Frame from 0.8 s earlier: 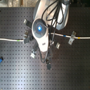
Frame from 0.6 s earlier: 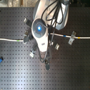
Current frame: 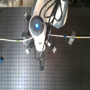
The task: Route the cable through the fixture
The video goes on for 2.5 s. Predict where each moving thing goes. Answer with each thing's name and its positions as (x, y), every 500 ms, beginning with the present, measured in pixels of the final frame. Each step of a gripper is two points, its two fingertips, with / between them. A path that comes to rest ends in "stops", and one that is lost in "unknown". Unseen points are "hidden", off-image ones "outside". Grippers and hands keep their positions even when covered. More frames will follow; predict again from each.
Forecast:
robot's right gripper: (43, 59)/(43, 58) (43, 60)/(43, 59) (43, 59)/(44, 58) (45, 60)/(45, 59) (45, 60)/(46, 59) (44, 59)/(44, 58)

